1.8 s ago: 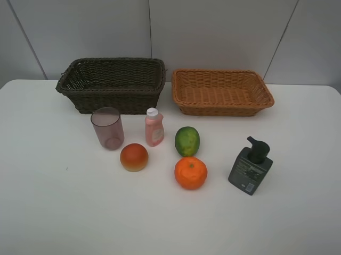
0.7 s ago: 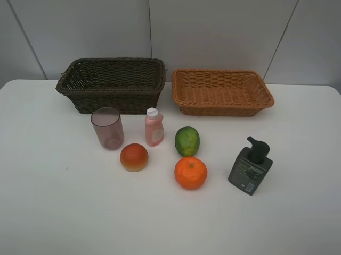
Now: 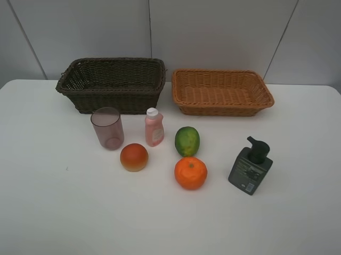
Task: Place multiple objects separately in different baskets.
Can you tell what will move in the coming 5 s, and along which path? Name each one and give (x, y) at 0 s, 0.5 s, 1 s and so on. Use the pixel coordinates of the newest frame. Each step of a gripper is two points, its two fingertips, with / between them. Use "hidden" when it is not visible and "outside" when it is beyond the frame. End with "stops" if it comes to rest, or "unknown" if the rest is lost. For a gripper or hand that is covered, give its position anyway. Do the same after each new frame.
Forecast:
black pump bottle: (251, 167) (251, 167) (251, 167) (251, 167) (251, 167) (251, 168) (250, 168) (250, 168) (232, 144) (209, 112) (186, 81)
right gripper: outside (283, 114)/(330, 117) (263, 110)/(301, 97) (258, 136)/(291, 127) (254, 162)/(282, 157) (252, 173)/(275, 169) (250, 173)/(270, 169) (249, 174)/(265, 168) (229, 148)/(244, 143) (204, 114)/(219, 112) (179, 81)/(194, 81)

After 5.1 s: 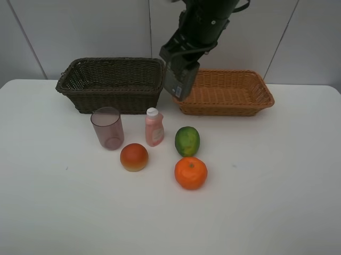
black pump bottle: (181, 74) (134, 44) (132, 69) (114, 77) (105, 86) stops
green mango: (187, 141) (187, 141) (187, 141) (187, 141) (187, 141) (187, 141) (187, 141) (187, 141) (189, 142) (189, 143) (195, 138)
right gripper: (173, 73)/(188, 73) (124, 47)/(140, 46) (121, 72)/(138, 70) (116, 68)/(142, 61) (131, 65)/(163, 58) (165, 94)/(202, 92) (179, 129)/(220, 126) (172, 138)/(210, 136) (174, 146)/(204, 144) (175, 148)/(202, 146) (181, 144)/(208, 141)

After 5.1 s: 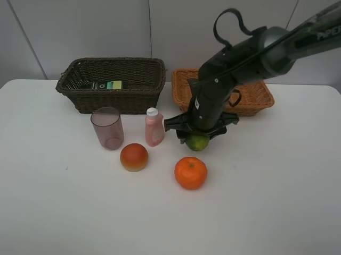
green mango: (197, 137) (213, 99) (226, 78) (224, 83) hidden hidden hidden hidden hidden hidden hidden
right gripper: (182, 143)/(210, 140) (197, 106)/(226, 99) (212, 83)/(238, 81) (208, 91)/(233, 89) (197, 104)/(228, 100) (186, 117)/(223, 111) (177, 134)/(219, 130) (172, 159)/(216, 163) (170, 166)/(214, 173) (170, 172)/(210, 180) (170, 178)/(206, 186)

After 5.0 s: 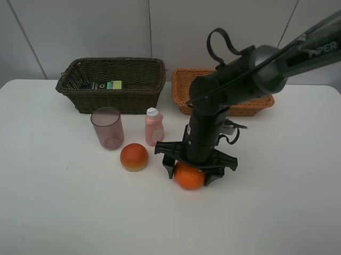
orange: (190, 173) (188, 173) (188, 152) (193, 104) (198, 71) (201, 85) (198, 87) stops
right gripper: (170, 178)/(206, 186) (169, 178)/(204, 186) (169, 162)/(205, 161) (176, 111)/(208, 110) (182, 75)/(212, 75) (187, 90)/(214, 89) (184, 87)/(216, 88) (218, 95)/(252, 97) (279, 78)/(322, 78) outside outside

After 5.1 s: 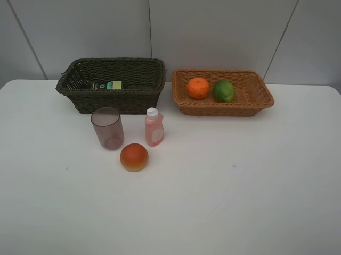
left gripper: outside outside outside outside outside outside outside outside outside (8, 84)/(49, 85) (62, 108)/(98, 109)

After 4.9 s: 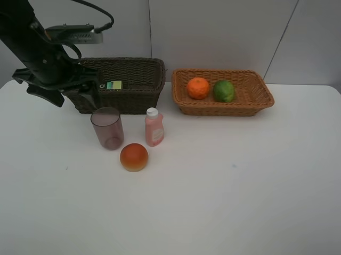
translucent purple cup: (108, 128) (108, 128) (108, 128) (108, 128) (105, 127) (104, 127) (105, 123) (104, 76) (120, 55) (133, 71) (136, 81)
left gripper: (61, 106)/(97, 107) (67, 117)/(102, 119) (69, 120)/(104, 123) (77, 124)/(109, 126) (88, 127)/(101, 128) (92, 128)/(96, 128) (92, 125)/(96, 125) (89, 77)/(92, 77) (107, 57)/(110, 56) (122, 71)/(125, 70) (121, 80)/(136, 78)

